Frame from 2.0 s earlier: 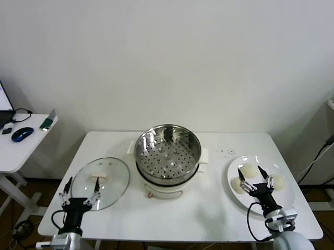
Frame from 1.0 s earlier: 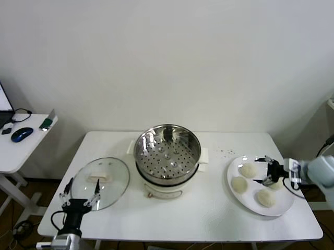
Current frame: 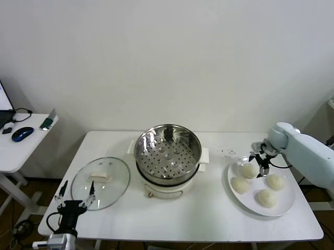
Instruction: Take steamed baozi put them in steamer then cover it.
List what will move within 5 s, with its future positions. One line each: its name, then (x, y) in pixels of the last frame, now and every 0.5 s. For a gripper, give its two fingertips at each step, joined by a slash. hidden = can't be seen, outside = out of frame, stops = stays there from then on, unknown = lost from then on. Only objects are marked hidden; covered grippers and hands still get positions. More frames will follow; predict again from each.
white baozi: (249, 170) (248, 170) (247, 168) (235, 142) (203, 121) (173, 128) (167, 139) (167, 143) stops
robot's left gripper: (66, 180)/(92, 180) (66, 180)/(91, 180) (65, 181)/(90, 181) (66, 183)/(92, 183) (65, 185)/(91, 185) (62, 187)/(88, 187) (61, 190)/(87, 190) (61, 192)/(87, 191) (63, 191)/(89, 191) (67, 191)/(92, 192) (64, 194)/(90, 195)
robot's right gripper: (249, 162)/(256, 178) (247, 164)/(254, 178) (247, 160)/(253, 173) (230, 126)/(240, 137) (182, 116)/(197, 122) (161, 132)/(177, 132) (161, 144)/(177, 143) (161, 140)/(179, 140) (179, 118)/(197, 127) (228, 133)/(236, 151) (247, 167)/(253, 186)

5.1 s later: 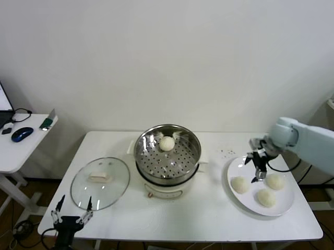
white baozi: (240, 184) (240, 184) (238, 173) (237, 161) (221, 138) (184, 124) (163, 140) (156, 152) (152, 158) stops
robot's left gripper: (64, 195)/(90, 196) (63, 197)/(89, 197) (62, 196)/(88, 197) (63, 196)/(89, 197) (68, 196)/(94, 197) (72, 193)/(97, 194) (73, 192)/(99, 193) (73, 192)/(98, 193) (73, 191)/(99, 192) (73, 191)/(99, 192) (72, 195)/(97, 195)
robot's right gripper: (247, 169)/(253, 188) (242, 177)/(247, 195) (238, 178)/(243, 194) (239, 165)/(243, 179) (215, 119)/(217, 133) (175, 121)/(177, 135) (159, 141)/(162, 155) (153, 151)/(156, 166) (160, 142)/(164, 158) (203, 137)/(210, 154) (249, 167)/(257, 186)

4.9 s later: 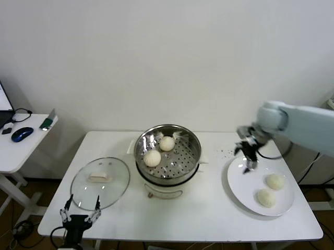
white baozi: (266, 197) (266, 197) (266, 197) (266, 196) (252, 173) (219, 135) (186, 135) (181, 149) (175, 162) (172, 170) (172, 170)
robot's left gripper: (72, 194)/(97, 195) (71, 197)/(96, 198) (71, 199)/(96, 199) (72, 198)/(97, 199) (73, 198)/(98, 199) (71, 200)/(97, 201) (69, 200)/(94, 201) (67, 202)/(93, 202) (68, 201)/(94, 202) stops
robot's right gripper: (244, 162)/(252, 181) (265, 186)/(274, 206) (264, 189)/(273, 208) (264, 190)/(271, 206) (244, 162)/(255, 176) (205, 129)/(221, 137) (172, 142)/(189, 143) (166, 164)/(184, 163) (164, 169)/(185, 167) (164, 154)/(185, 154) (198, 130)/(212, 145)

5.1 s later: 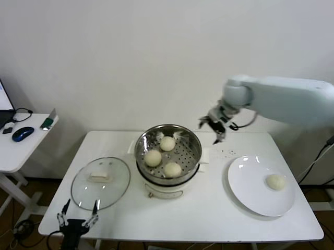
white baozi: (275, 181) (275, 181) (275, 181) (275, 181) (274, 178) (262, 159) (225, 129) (194, 131) (184, 142) (183, 152) (183, 154)
robot's left gripper: (70, 198)/(95, 199) (70, 198)/(95, 199) (74, 200)/(98, 202) (74, 201)/(98, 203) (75, 200)/(99, 202) (83, 197)/(107, 200) (95, 198)/(118, 203) (95, 200)/(119, 205) (93, 201)/(116, 206) (91, 202)/(114, 207) (88, 201)/(112, 206)
robot's right gripper: (210, 129)/(221, 145) (256, 152)/(263, 170) (274, 170)/(282, 188) (274, 175)/(282, 192) (275, 176)/(281, 190) (261, 152)/(266, 165) (222, 121)/(224, 134) (190, 127)/(192, 140) (184, 140)/(187, 153) (183, 146)/(187, 162) (184, 135)/(189, 151)

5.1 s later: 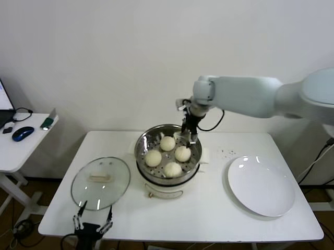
glass lid with white handle: (100, 184) (100, 184) (100, 184) (100, 184) (100, 184) (100, 184) (100, 184) (100, 183) (100, 180) (94, 177) (75, 169)
robot's left gripper: (87, 200)/(111, 205) (79, 195)/(104, 199) (77, 188)/(102, 192) (70, 181)/(95, 186) (81, 175)/(93, 188) (91, 169)/(96, 182) (97, 163)/(99, 176) (98, 158)/(100, 170) (99, 161)/(101, 167) (95, 161)/(96, 162) (73, 151)/(73, 152)
robot's right gripper: (185, 130)/(189, 147) (196, 110)/(196, 129) (210, 111)/(201, 128) (227, 118)/(212, 128) (251, 139)/(233, 144) (263, 159)/(244, 162) (267, 164)/(247, 168) (267, 168)/(247, 172) (266, 169)/(246, 173) (266, 168)/(247, 172) (265, 164)/(246, 169)

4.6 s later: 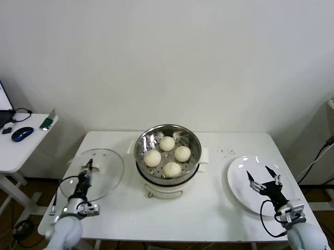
glass lid with white handle: (91, 176) (71, 167) (95, 153) (126, 151) (156, 149) (168, 149) stops
robot's left gripper: (92, 159)/(93, 160) (70, 149)/(71, 150) (91, 134)/(92, 135) (140, 122)/(140, 124) (167, 126)/(167, 127) (169, 129)/(169, 131) (168, 130)/(169, 132) (167, 133)/(167, 134) (168, 132)/(168, 133) (169, 133)/(169, 135) (165, 129)/(167, 140)
robot's right gripper: (266, 167)/(247, 172) (264, 163)/(246, 168) (258, 158)/(240, 163) (260, 156)/(241, 161) (261, 157)/(243, 161) (261, 157)/(243, 162) (262, 156)/(244, 161) (262, 156)/(244, 161) (262, 157)/(243, 162) (262, 157)/(244, 162) (265, 158)/(246, 163)

